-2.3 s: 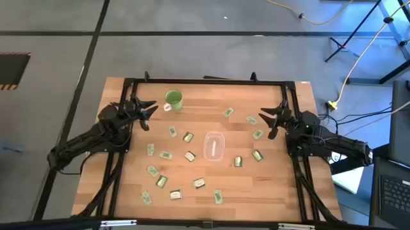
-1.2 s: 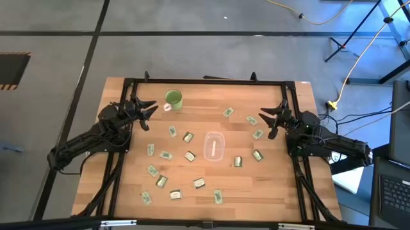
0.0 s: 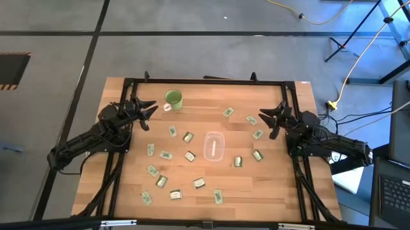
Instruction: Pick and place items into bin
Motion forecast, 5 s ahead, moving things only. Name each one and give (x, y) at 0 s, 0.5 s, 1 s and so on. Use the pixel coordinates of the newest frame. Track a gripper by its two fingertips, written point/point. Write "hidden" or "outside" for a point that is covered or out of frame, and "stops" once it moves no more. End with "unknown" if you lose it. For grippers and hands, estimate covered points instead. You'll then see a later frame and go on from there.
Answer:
green packet: (258, 134) (258, 134) (258, 134) hidden hidden hidden hidden hidden hidden (213, 151) (213, 151)
robot's right gripper: (258, 115)/(260, 110) (256, 113)/(258, 108) (254, 122)/(256, 119) (254, 138)/(257, 135) (254, 139)/(257, 136) (256, 137)/(256, 137) (227, 131)/(227, 131) (217, 149)/(217, 148) (215, 150)/(215, 149) (216, 151)/(216, 147) (234, 136)/(235, 132)

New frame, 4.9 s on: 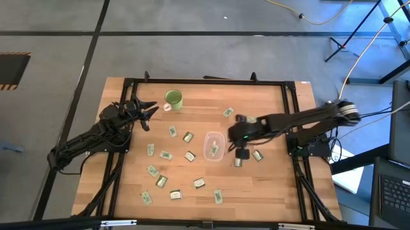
green packet: (251, 120) hidden hidden hidden hidden (227, 125) hidden hidden (214, 142) stops
robot's right gripper: (230, 141)/(229, 136) (247, 126)/(249, 123) (253, 125)/(256, 122) (254, 125)/(256, 123) (251, 121)/(251, 120) (225, 134)/(225, 134) (217, 146)/(217, 146) (220, 141)/(219, 137) (226, 110)/(227, 106) (230, 109)/(231, 105) (232, 113)/(233, 110)

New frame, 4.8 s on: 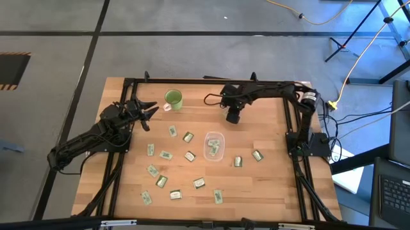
green packet: (228, 112) (228, 112) (229, 113) (224, 128) (218, 142) (215, 151) stops
robot's right gripper: (232, 113)/(233, 109) (233, 111)/(233, 111) (232, 114)/(232, 114) (218, 145)/(218, 145) (217, 146)/(217, 144) (224, 146)/(224, 143) (247, 155)/(248, 152) (259, 154)/(260, 151) (259, 159)/(261, 156) (261, 158)/(261, 157) (239, 151)/(239, 151)

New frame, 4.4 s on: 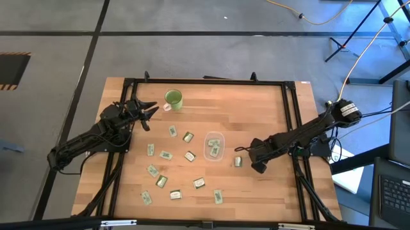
robot's right gripper: (261, 158)/(261, 157) (249, 153)/(249, 153) (216, 144)/(216, 144) (217, 145)/(217, 145) (219, 145)/(219, 142) (235, 160)/(236, 157) (239, 161)/(239, 158) (241, 159)/(241, 159) (228, 150)/(228, 149) (212, 140)/(212, 140) (213, 143)/(213, 141)

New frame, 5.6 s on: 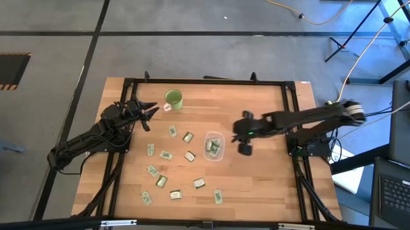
green packet: (172, 131) (172, 131) (172, 131) (172, 131) (172, 131) hidden hidden hidden hidden hidden (211, 151)
robot's left gripper: (157, 104)/(159, 107) (159, 110)/(160, 114) (171, 119)/(171, 124) (178, 126)/(178, 132) (174, 133)/(174, 137) (172, 135)/(173, 137) (172, 137)/(172, 137) (195, 139)/(195, 139) (213, 151)/(213, 151) (209, 150)/(208, 152) (194, 139)/(194, 142)
robot's right gripper: (233, 137)/(234, 133) (251, 132)/(252, 128) stops

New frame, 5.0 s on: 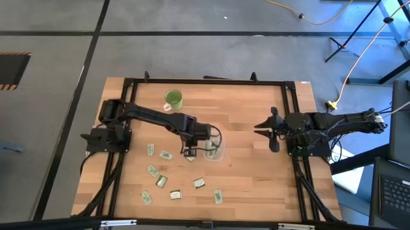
robot's left gripper: (194, 139)/(194, 142) (188, 138)/(189, 141) (188, 140)/(188, 141) (189, 140)/(189, 140) (211, 142)/(211, 142) (212, 150)/(212, 151) (207, 148)/(207, 150) (194, 155)/(194, 158) (196, 154)/(195, 158) (195, 156)/(194, 158) (191, 156)/(191, 156)

